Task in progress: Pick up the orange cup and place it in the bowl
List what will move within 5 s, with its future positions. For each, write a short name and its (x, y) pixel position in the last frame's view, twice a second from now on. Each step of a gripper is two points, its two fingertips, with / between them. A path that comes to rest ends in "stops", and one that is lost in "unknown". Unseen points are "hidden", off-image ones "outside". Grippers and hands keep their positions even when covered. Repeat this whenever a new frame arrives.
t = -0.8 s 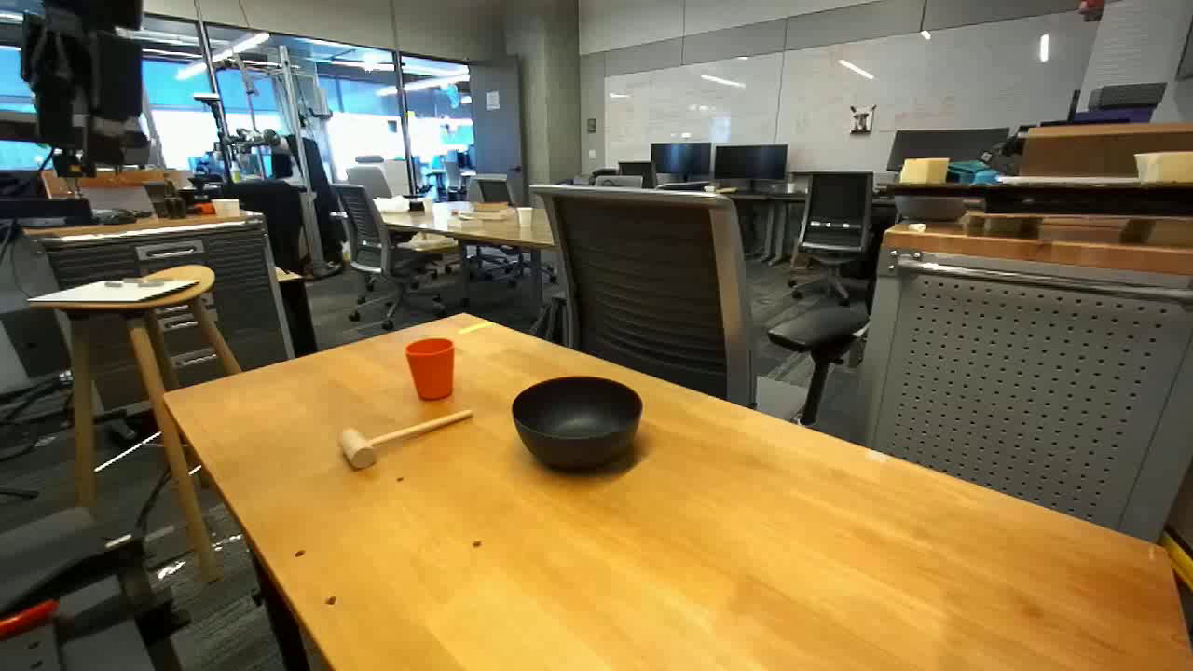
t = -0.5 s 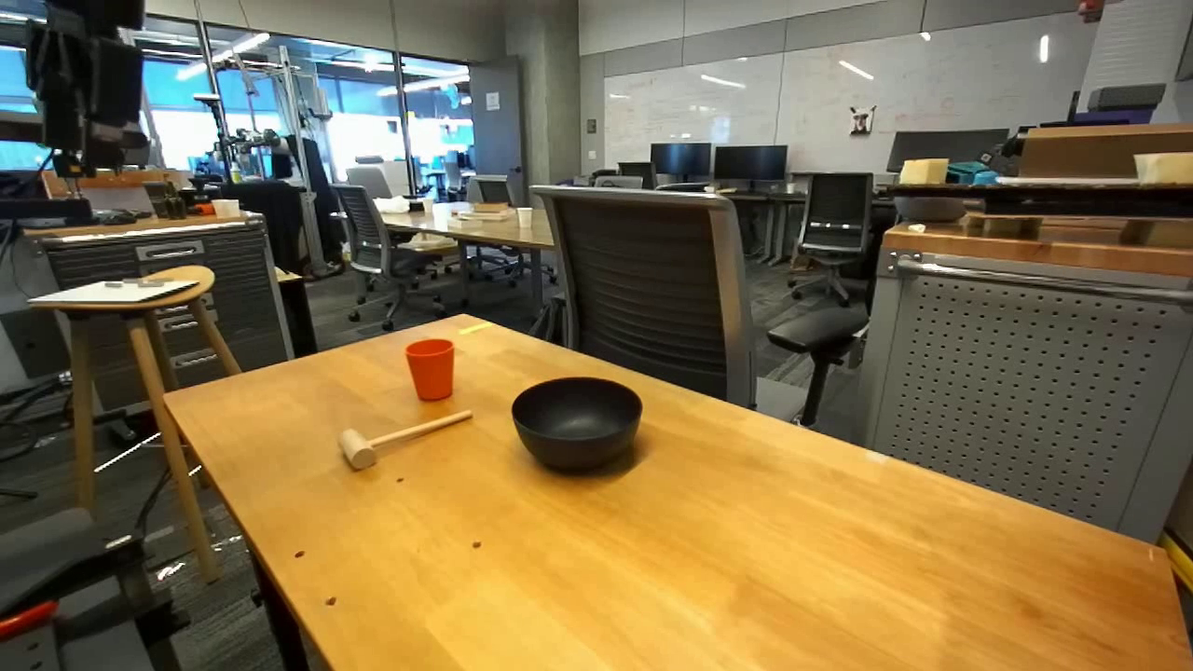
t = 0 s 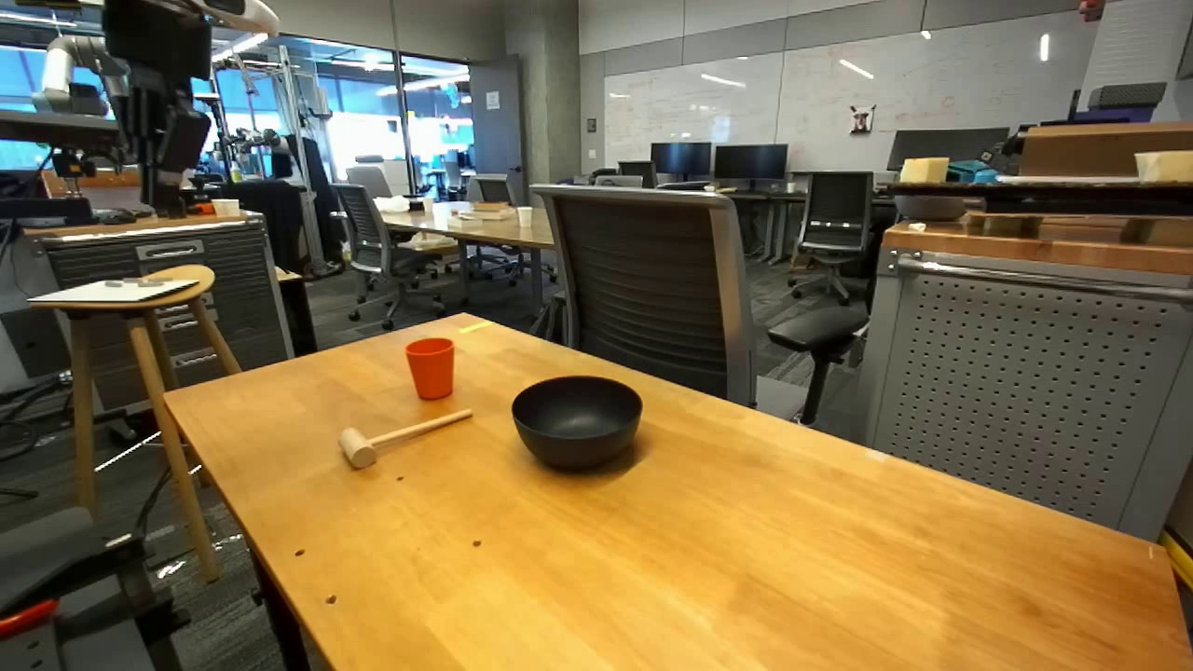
orange cup: (431, 369) (431, 369) (431, 369) (431, 369) (430, 369) (426, 369) (429, 355) (453, 327) (498, 317) (534, 340) (535, 370)
gripper: (168, 208)/(158, 205) (288, 267)/(287, 267) (371, 312)/(347, 309) (424, 327)/(384, 318) (446, 361)/(407, 351) (445, 375)/(426, 371) (439, 366)/(436, 365) (459, 329)/(457, 328) (504, 309)/(503, 307) (542, 363)/(542, 361) (542, 424)/(542, 422)

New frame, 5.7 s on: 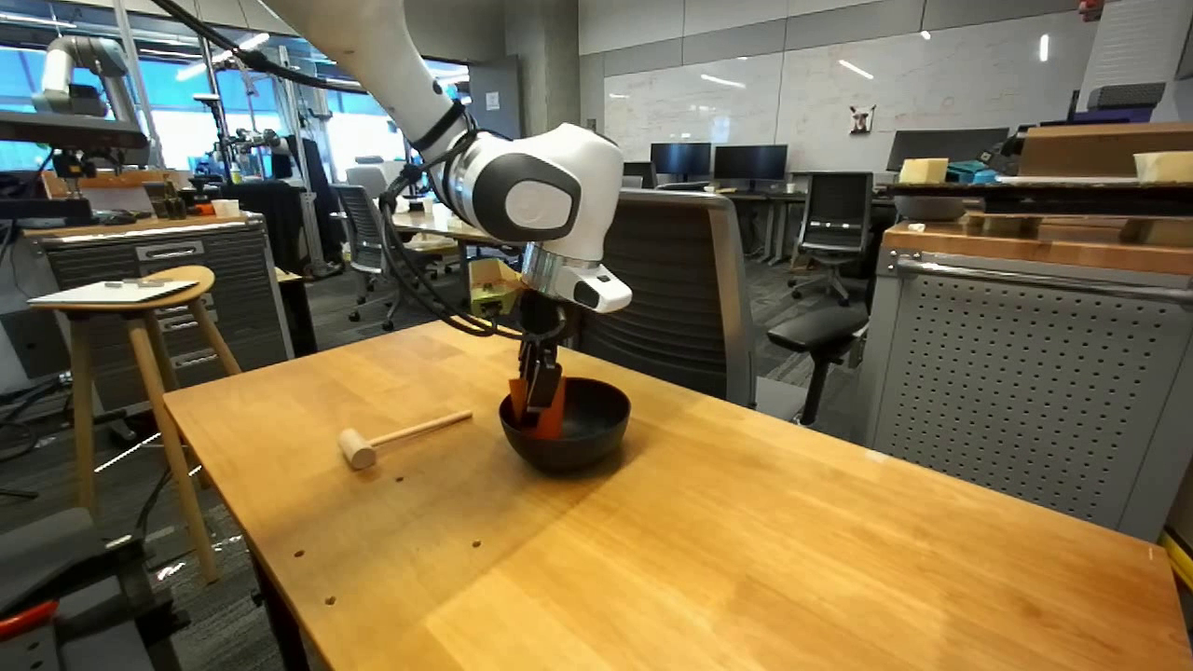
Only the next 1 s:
gripper: (529, 427)/(523, 402) (504, 372)/(492, 342) (382, 304)/(357, 280)

